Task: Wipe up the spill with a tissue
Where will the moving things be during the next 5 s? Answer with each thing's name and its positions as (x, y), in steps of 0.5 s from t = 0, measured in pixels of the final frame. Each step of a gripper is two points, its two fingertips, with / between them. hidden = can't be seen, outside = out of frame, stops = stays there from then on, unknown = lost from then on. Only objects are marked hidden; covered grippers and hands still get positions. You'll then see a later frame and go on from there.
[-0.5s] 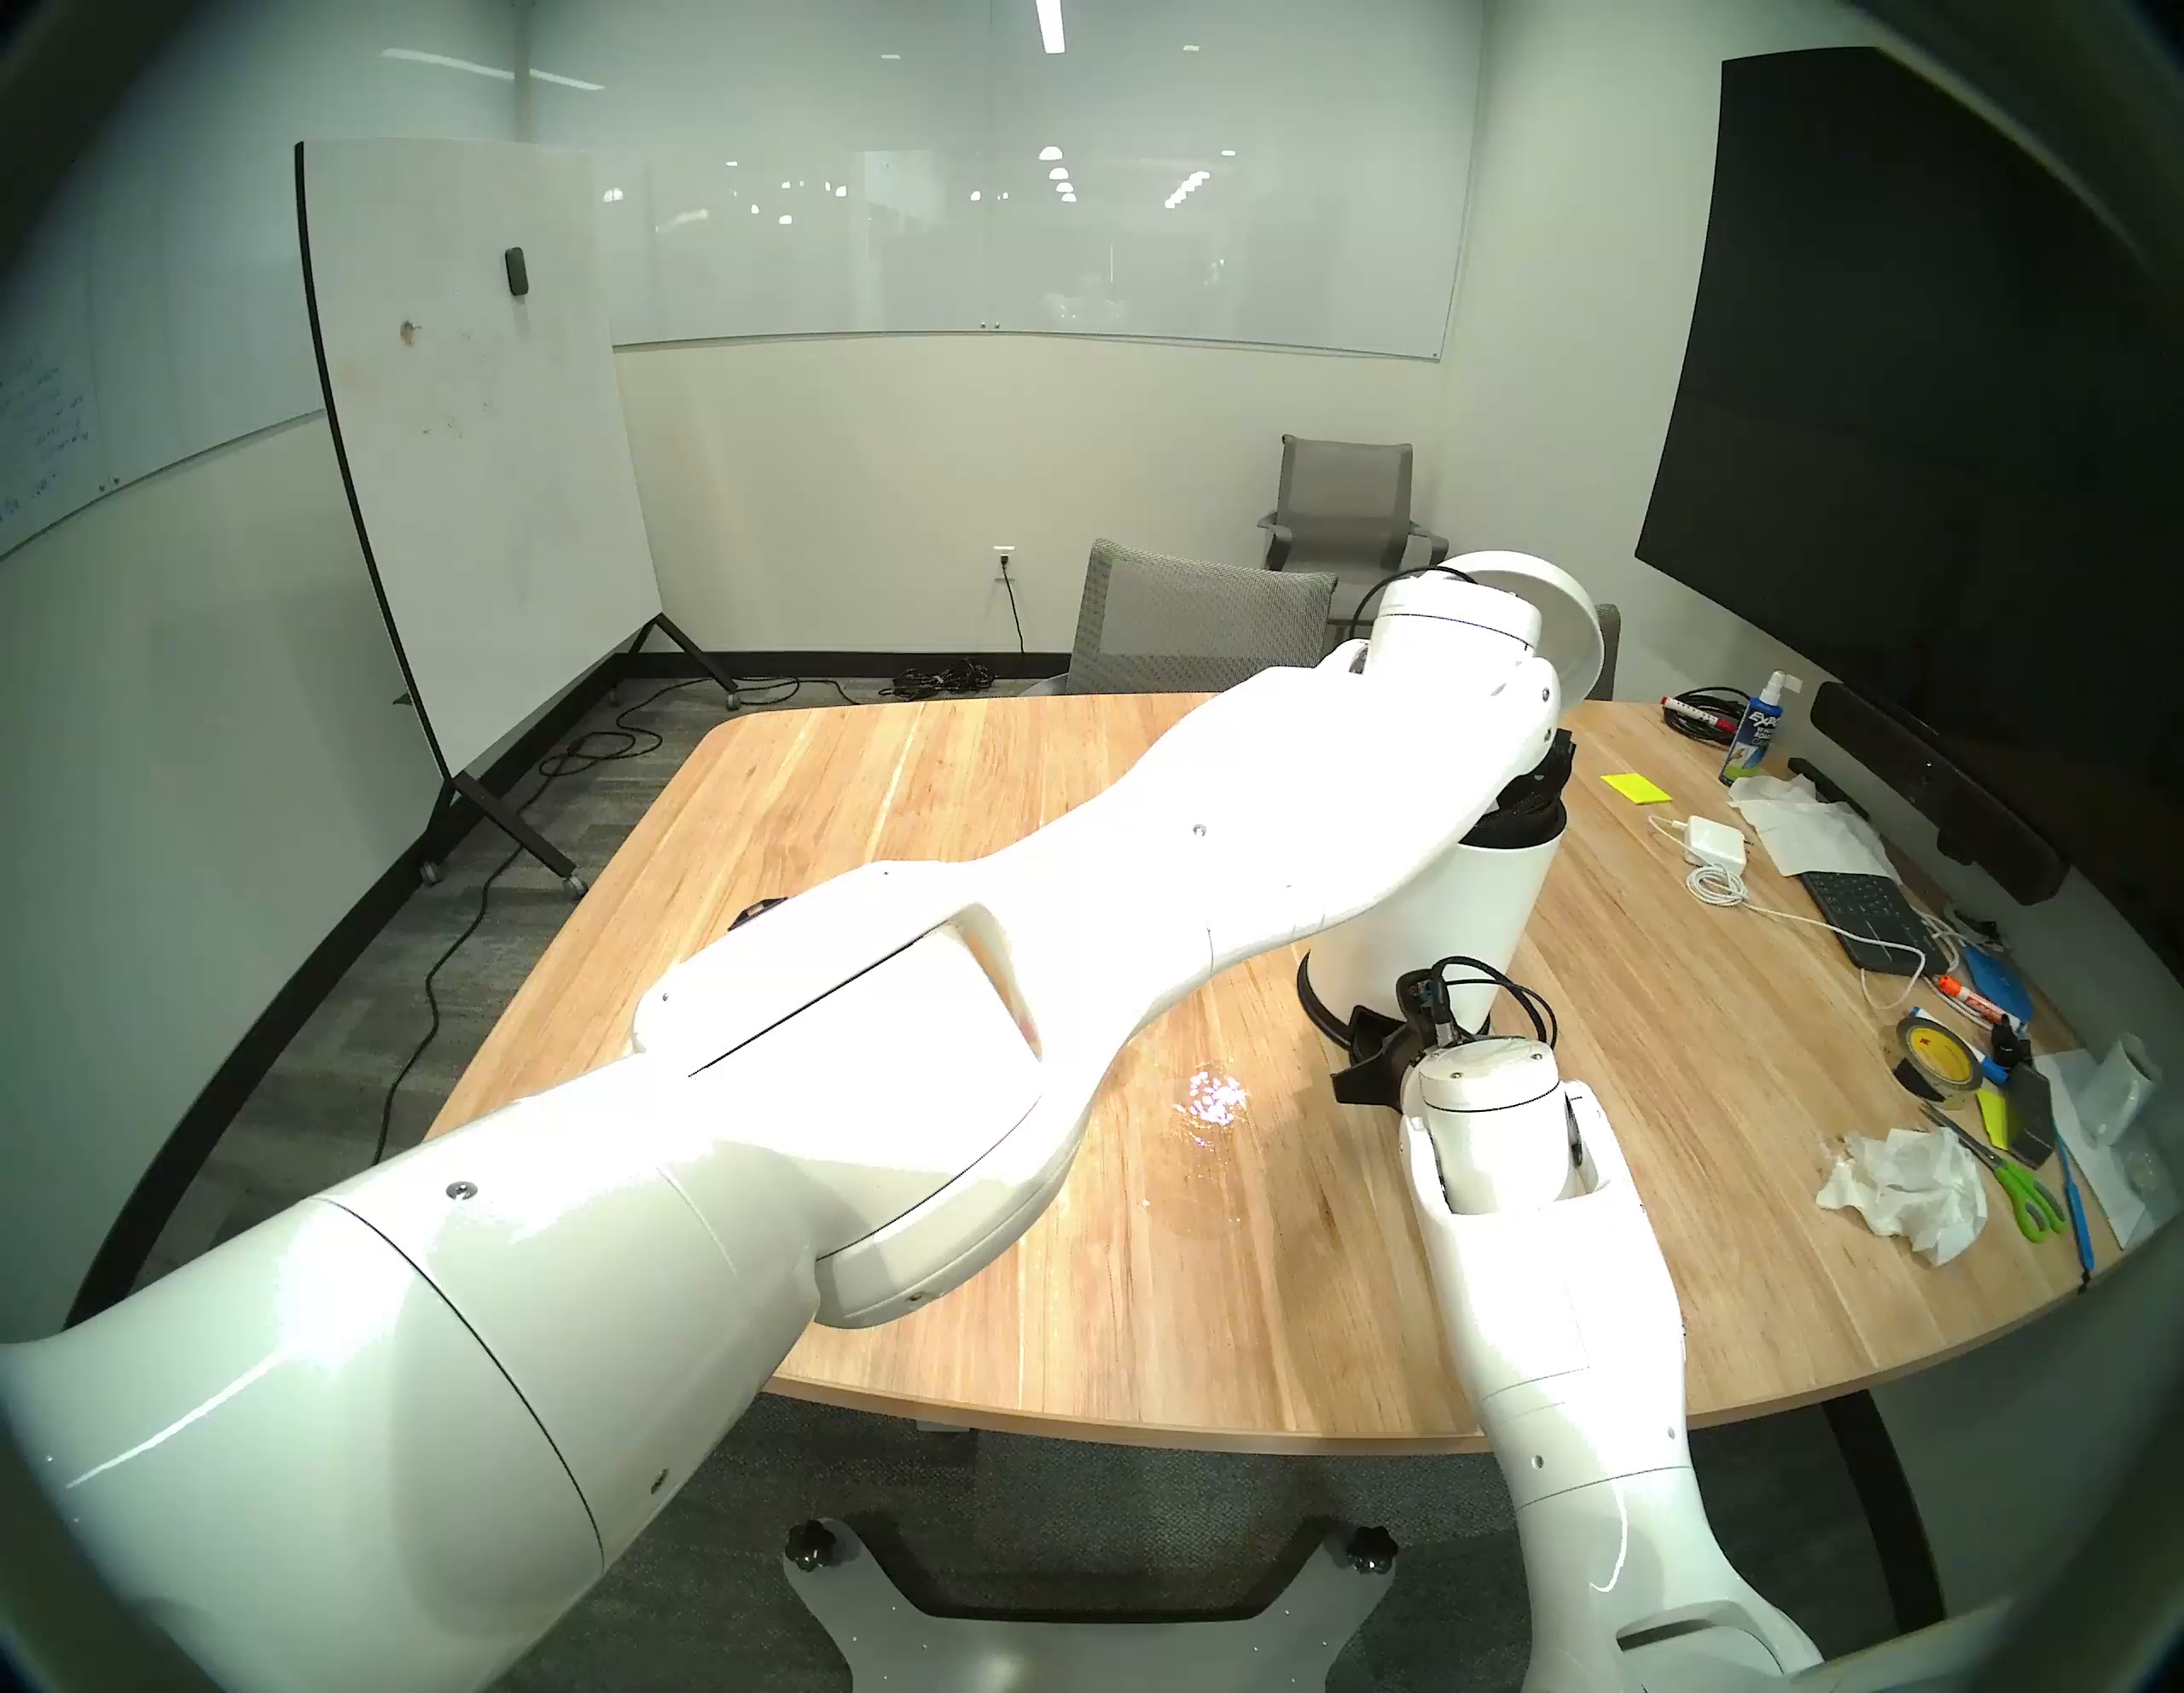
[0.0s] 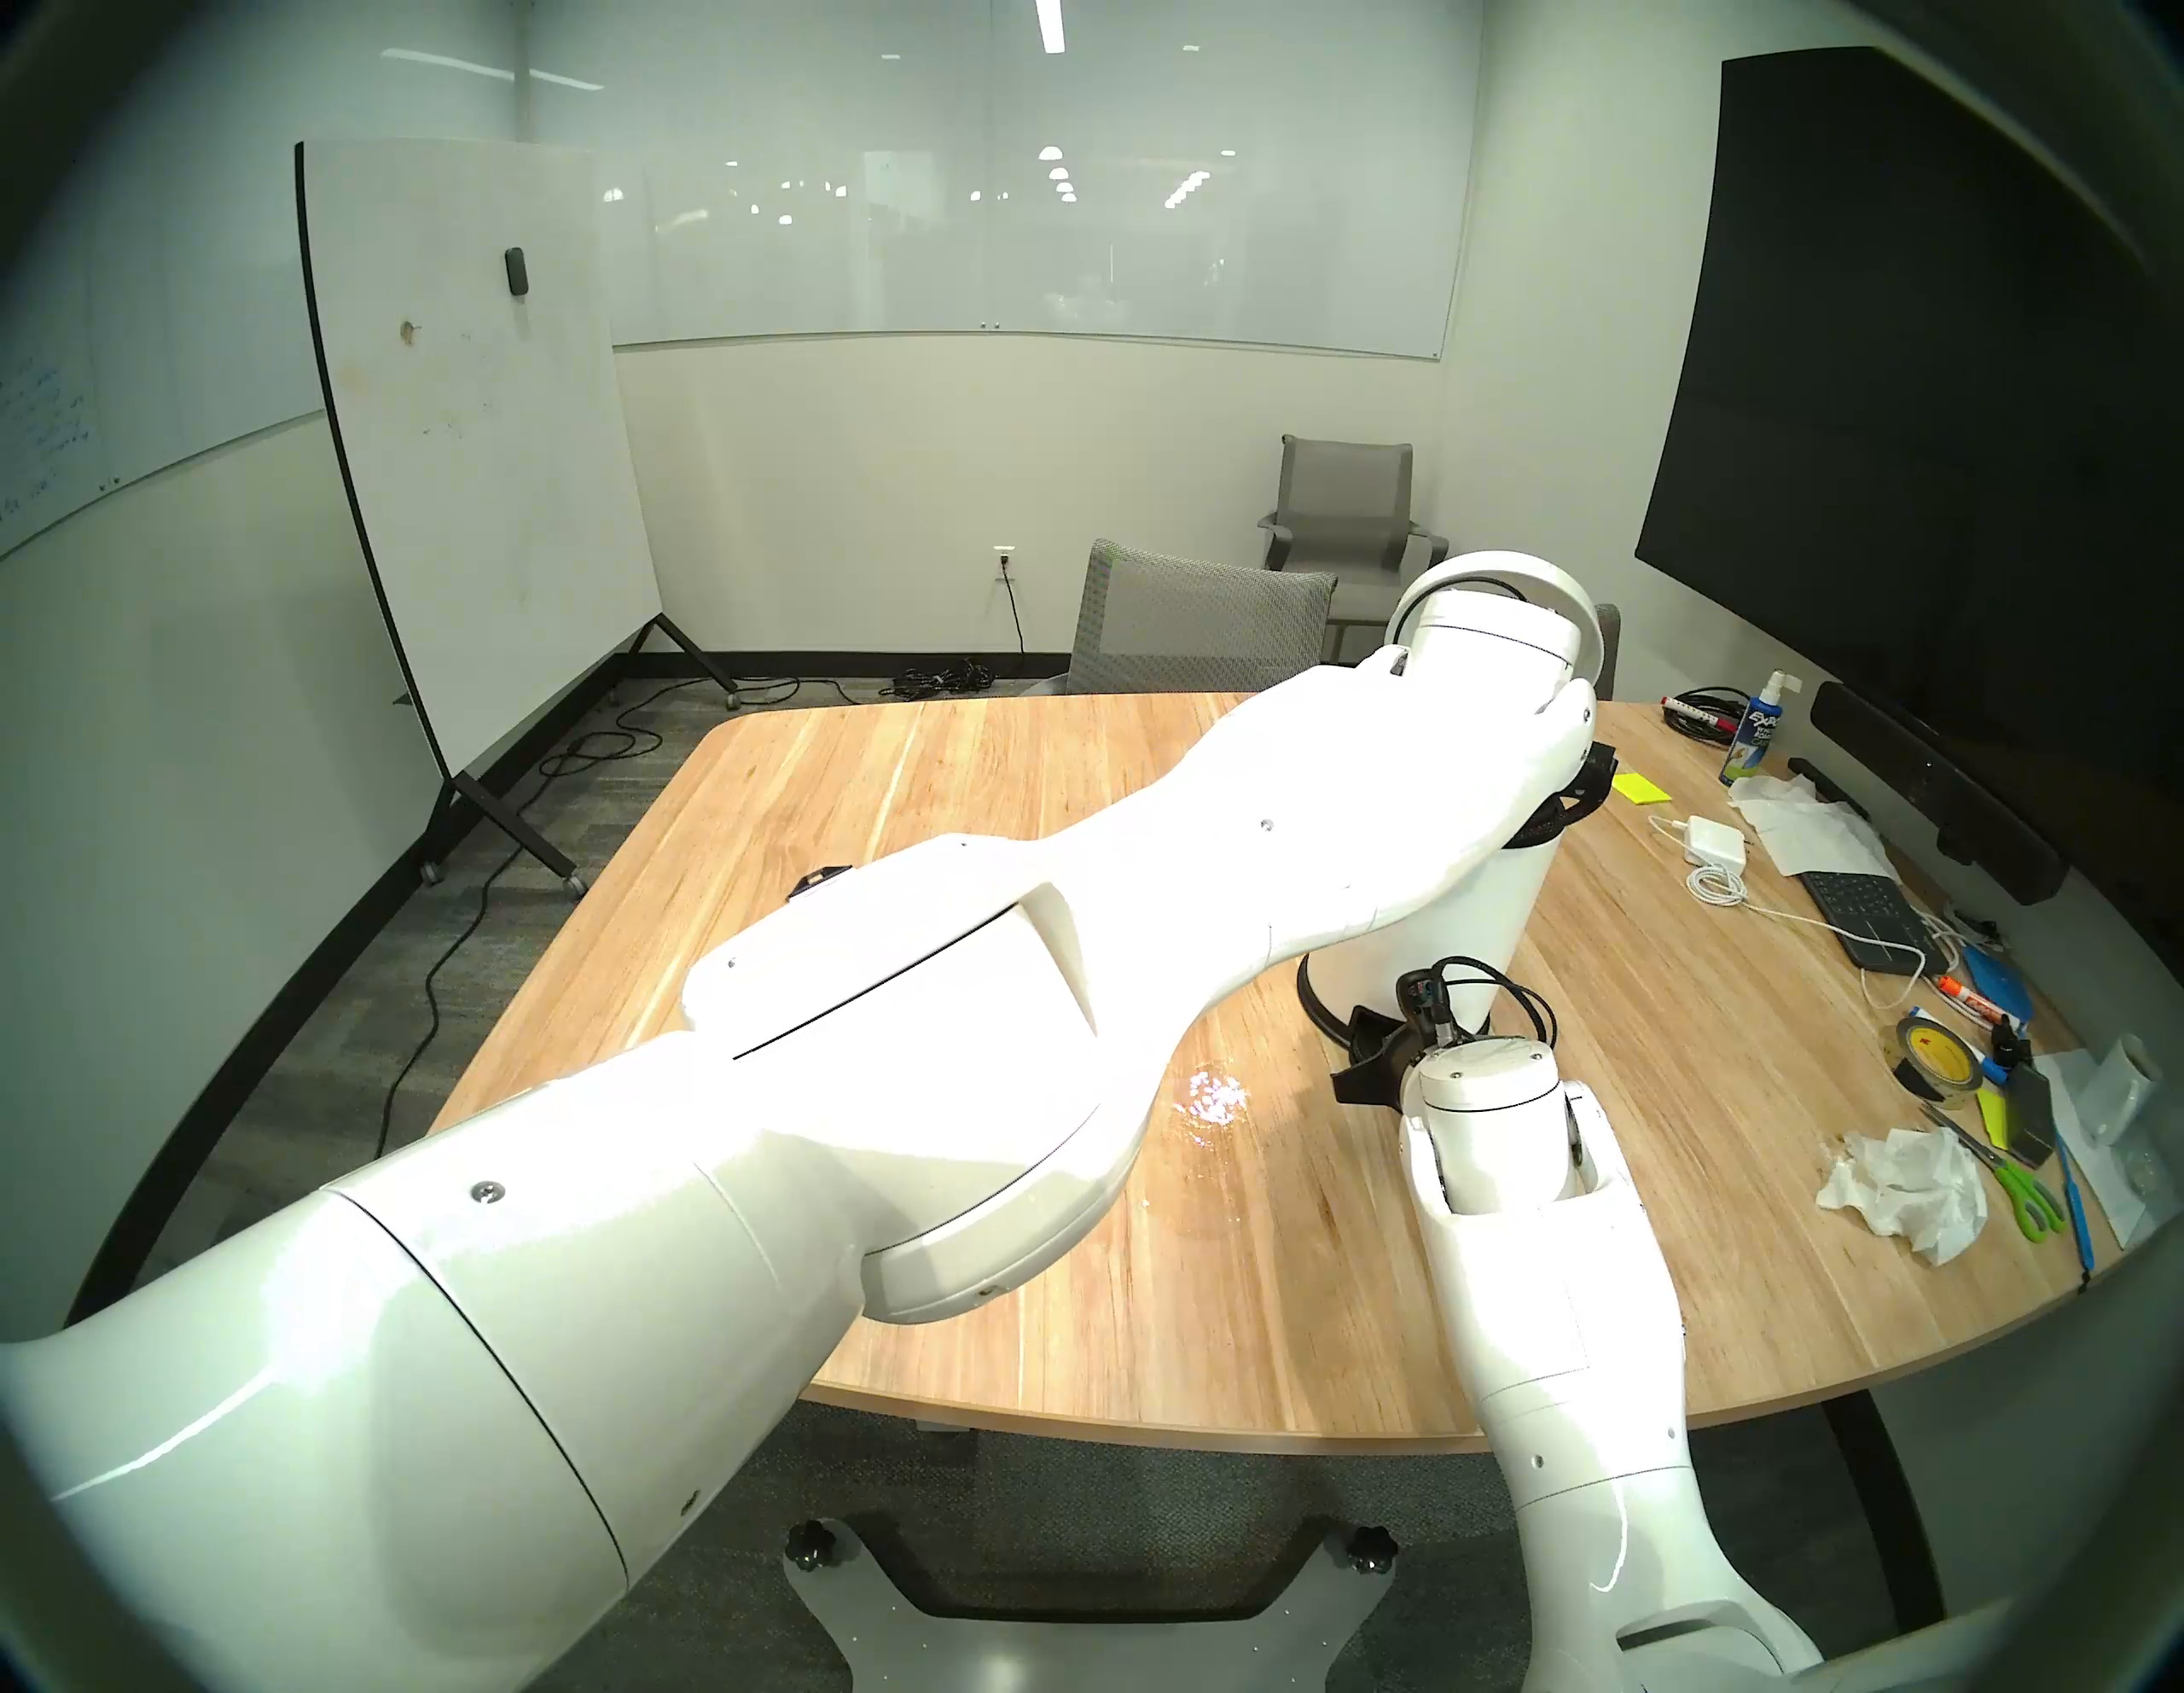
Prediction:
robot's left gripper: (1467, 737)/(1569, 766) (1478, 743)/(1579, 773) (1442, 675)/(1544, 706) (1334, 664)/(1433, 695) (1278, 709)/(1376, 741) (1219, 736)/(1317, 770) (1189, 747)/(1291, 781) (1160, 749)/(1270, 783) (1125, 763)/(1244, 795) (1048, 830)/(1161, 858) (991, 822)/(1104, 847)

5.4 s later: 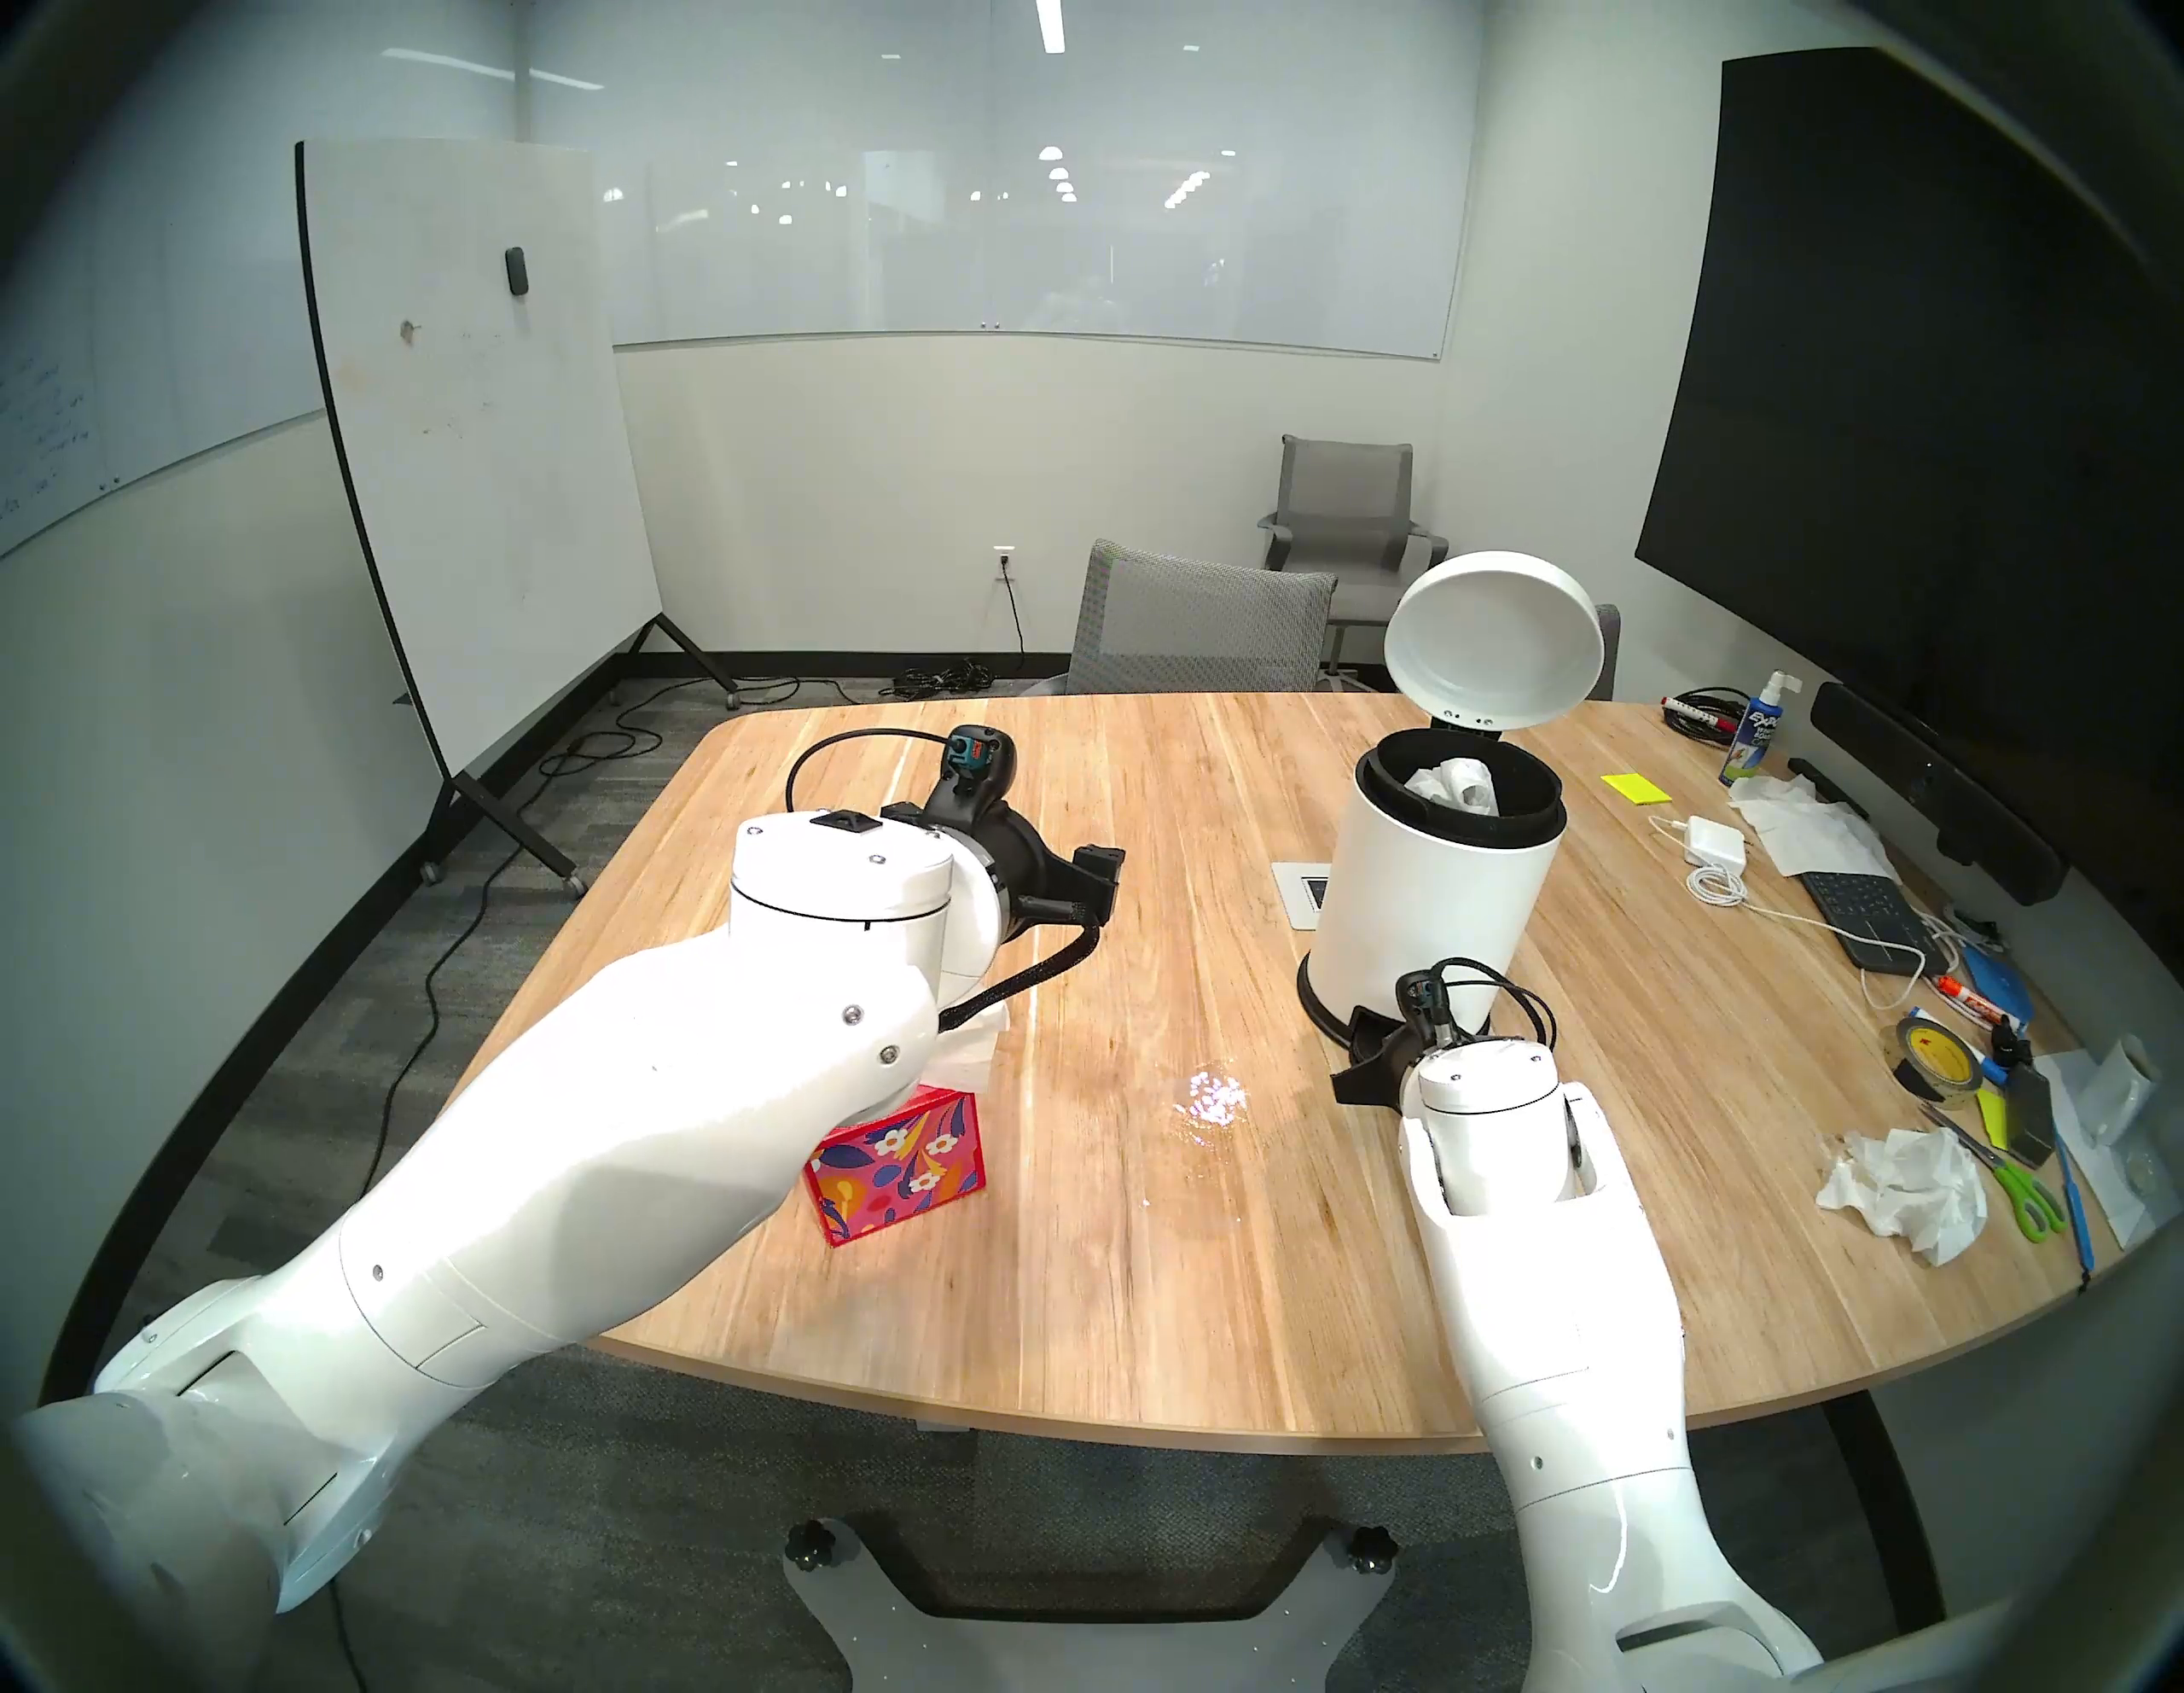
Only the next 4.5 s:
white trash can lid: (1495, 638) (1495, 639) (1494, 647) (1489, 674) (1485, 687) (1482, 703) (1476, 727) (1471, 747) (1467, 762) (1464, 771)
robot's right gripper: (1398, 1042)/(1394, 1043) (1390, 1049)/(1387, 1050) (1371, 1071)/(1368, 1072) (1342, 1024)/(1339, 1024) (1334, 989)/(1331, 990) (1335, 967)/(1331, 967) (1309, 946)/(1305, 947) (1300, 926)/(1296, 926) (1352, 912)/(1247, 925) unknown

